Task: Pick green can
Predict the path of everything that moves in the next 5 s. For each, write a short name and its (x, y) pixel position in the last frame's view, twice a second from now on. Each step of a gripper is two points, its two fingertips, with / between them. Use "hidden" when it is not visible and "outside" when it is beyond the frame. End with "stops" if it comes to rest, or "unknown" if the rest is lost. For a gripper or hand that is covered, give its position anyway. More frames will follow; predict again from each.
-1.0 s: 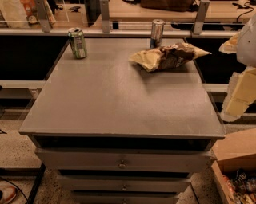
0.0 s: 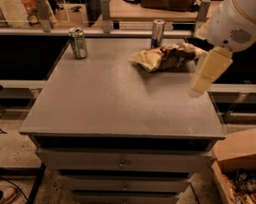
robot gripper: (194, 94)/(196, 35) (163, 81)/(169, 28) (147, 77)/(156, 26) (130, 68)/(140, 22) (108, 51)/(122, 15) (94, 45)/(108, 16) (84, 44)/(99, 19) (77, 45)/(92, 21) (69, 45)/(85, 24) (66, 48)/(80, 28) (63, 51)/(76, 31)

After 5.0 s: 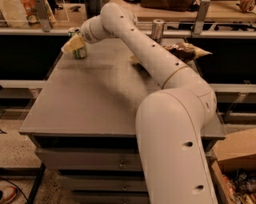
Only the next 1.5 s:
robot gripper: (63, 51)/(76, 31) (62, 50)/(74, 32) (64, 46)/(72, 34) (66, 43)/(71, 36)

